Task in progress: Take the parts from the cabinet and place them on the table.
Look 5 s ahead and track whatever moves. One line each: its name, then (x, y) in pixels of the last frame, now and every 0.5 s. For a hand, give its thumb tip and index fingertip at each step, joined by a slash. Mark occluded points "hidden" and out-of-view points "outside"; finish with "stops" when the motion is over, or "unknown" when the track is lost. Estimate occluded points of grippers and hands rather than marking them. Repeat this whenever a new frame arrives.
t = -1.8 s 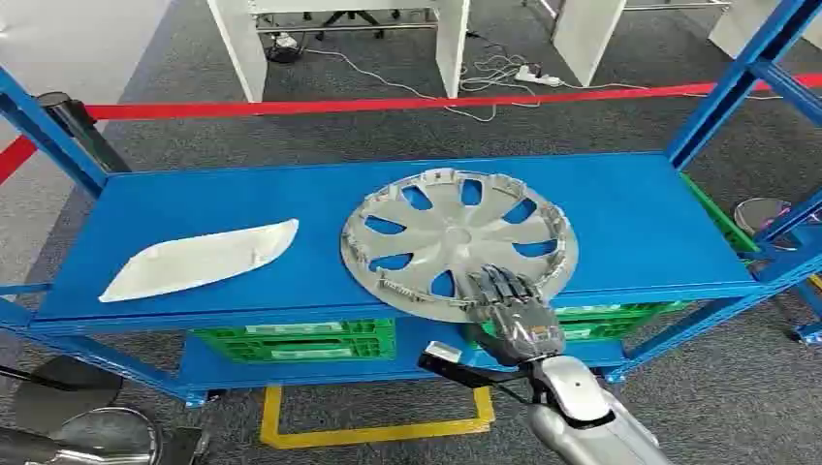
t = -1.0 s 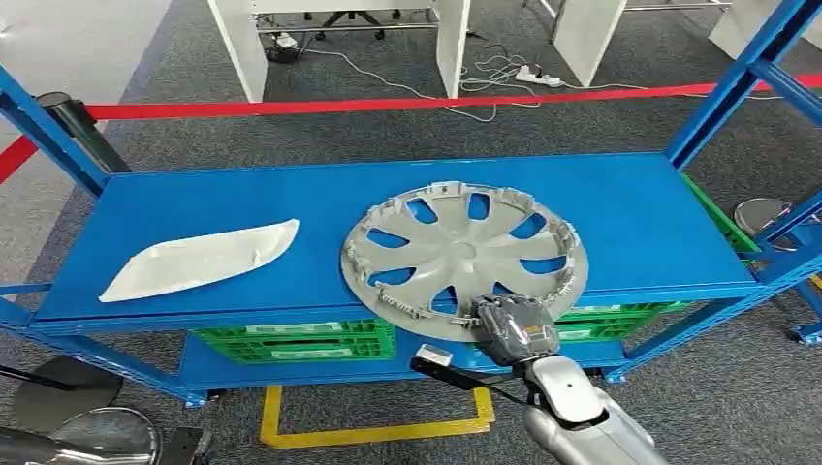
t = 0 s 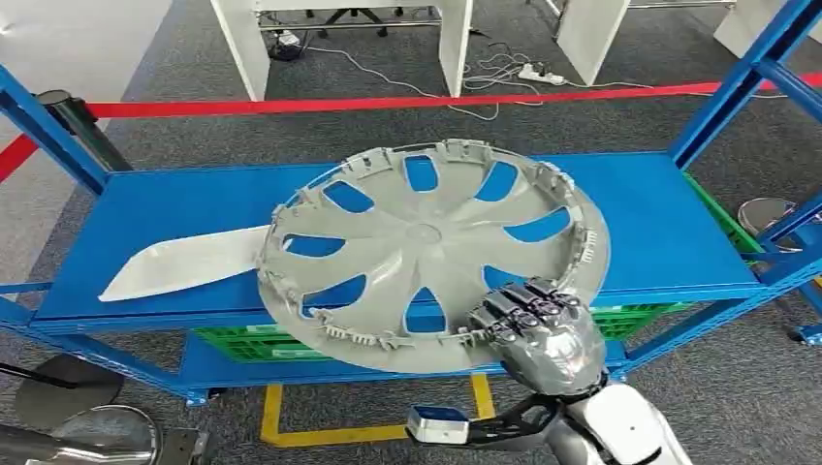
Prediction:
grey plastic hubcap: (433, 256) (505, 245) (508, 260) (509, 279) (484, 286) (472, 291) (495, 297) (517, 300) (530, 301) (527, 303) (518, 305)
right robot hand: (496, 344)/(477, 317) (561, 368)/(557, 333) (594, 385)/(608, 355) (593, 390)/(613, 357) (558, 387)/(572, 348) (551, 393)/(560, 350) (576, 402)/(585, 356) (596, 405)/(605, 360) (607, 407)/(616, 362) (601, 408)/(608, 365) (587, 412)/(595, 369)
left robot hand: outside (262, 451)/(226, 433) (283, 441)/(244, 422) (293, 438)/(252, 415) (281, 435)/(239, 416) (284, 432)/(245, 412) (307, 427)/(269, 405) (322, 422)/(283, 400) (327, 421)/(283, 394) (320, 425)/(273, 394) (317, 427)/(270, 393)

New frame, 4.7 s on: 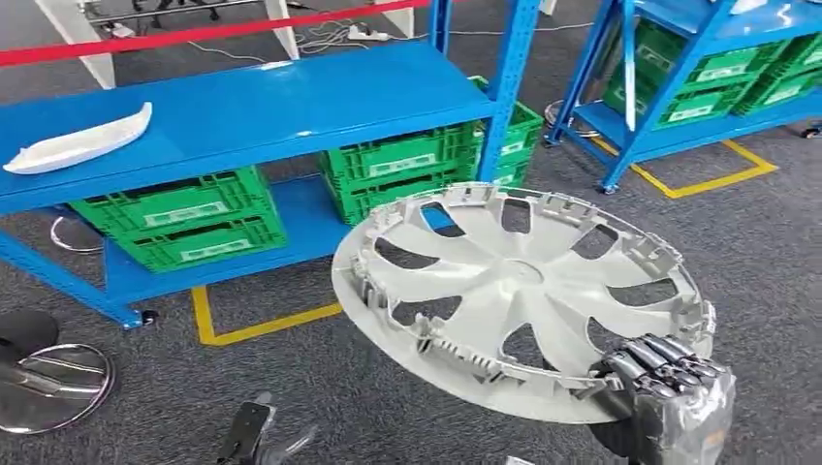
grey plastic hubcap: (523, 303) (515, 307) (508, 310) (533, 316) (533, 313) (533, 312) (555, 312) (592, 311) (629, 310) (655, 310) (680, 308)
right robot hand: (593, 409)/(600, 366) (583, 414)/(592, 370) (572, 420)/(583, 374) (597, 432)/(609, 381) (598, 431)/(609, 380) (598, 430)/(609, 380) (621, 435)/(631, 385) (657, 443)/(669, 394) (694, 451)/(707, 402) (721, 457)/(733, 407) (742, 460)/(754, 409)
left robot hand: (315, 428)/(267, 396) (318, 427)/(272, 392) (322, 427)/(278, 387) (329, 423)/(286, 383) (322, 424)/(280, 384) (319, 423)/(277, 385) (321, 425)/(279, 386) (324, 430)/(284, 388) (327, 435)/(288, 390) (330, 439)/(293, 392) (332, 441)/(296, 393)

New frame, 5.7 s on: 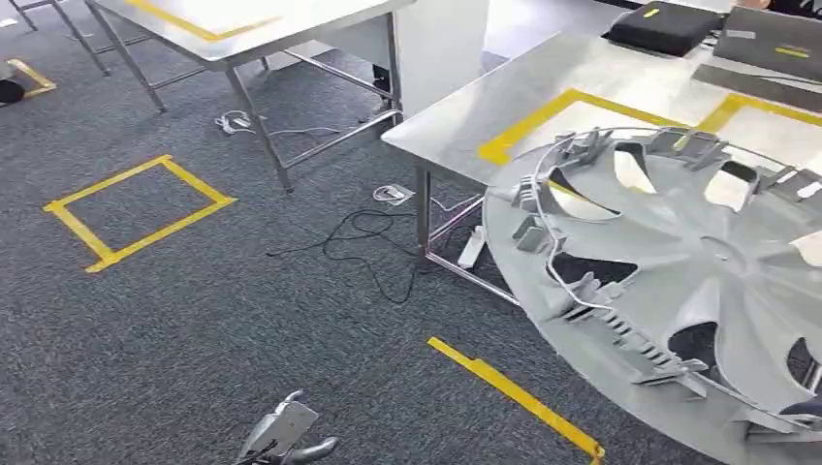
grey plastic hubcap: (726, 303) (715, 303) (694, 312) (681, 320) (681, 317) (696, 317) (682, 324) (668, 331) (660, 334) (656, 337) (667, 331)
right robot hand: (776, 462)/(786, 411) (768, 462)/(779, 414) (750, 460)/(763, 414) (735, 462)/(748, 420) (737, 462)/(750, 423) (748, 461)/(760, 419) (735, 460)/(746, 417) (722, 462)/(734, 423) (713, 460)/(724, 422) (707, 452)/(719, 417) (705, 423)/(720, 390)
left robot hand: (335, 441)/(299, 393) (334, 441)/(299, 394) (334, 443)/(301, 397) (338, 446)/(303, 398) (335, 450)/(301, 401) (331, 452)/(295, 411) (326, 448)/(289, 407) (327, 442)/(288, 402) (329, 440)/(290, 402) (330, 436)/(292, 399) (336, 439)/(300, 399)

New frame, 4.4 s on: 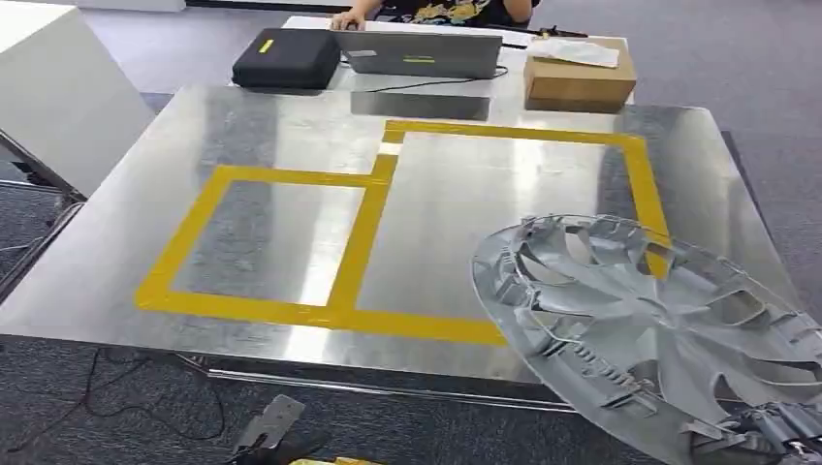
grey plastic hubcap: (654, 338) (665, 332) (676, 326) (673, 306) (596, 270) (540, 271) (546, 268) (551, 266) (553, 265) (541, 265) (532, 265)
right robot hand: (708, 457)/(719, 423) (706, 429)/(720, 396) (704, 401)/(721, 369) (698, 376)/(708, 342) (602, 335)/(601, 303) (558, 332)/(558, 302) (573, 330)/(582, 292) (589, 328)/(605, 282) (598, 331)/(622, 277) (584, 352)/(610, 292) (574, 372)/(612, 308)
left robot hand: (329, 435)/(290, 399) (335, 438)/(298, 399) (342, 441)/(306, 399) (349, 442)/(315, 398) (357, 444)/(327, 400) (356, 445)/(329, 401) (347, 449)/(325, 401) (337, 453)/(322, 402) (328, 457)/(317, 402) (321, 460)/(311, 403) (313, 463)/(303, 403)

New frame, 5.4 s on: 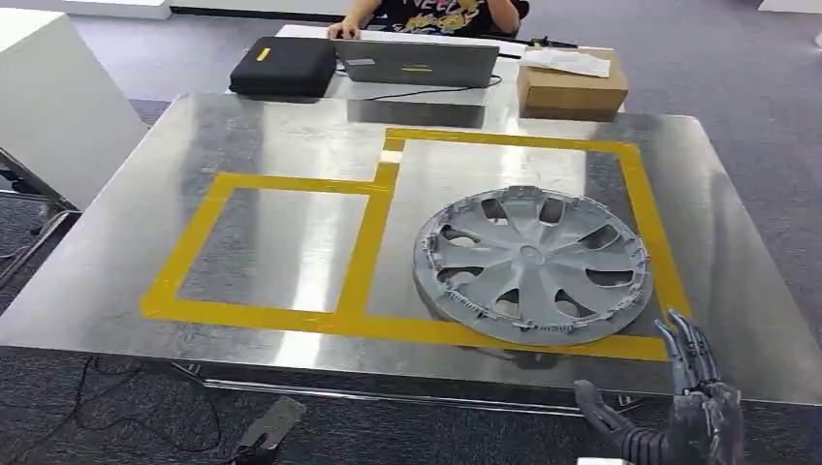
grey plastic hubcap: (532, 265) (526, 256) (520, 248) (516, 231) (516, 202) (515, 172) (525, 150) (511, 125) (584, 121) (656, 116) (757, 131)

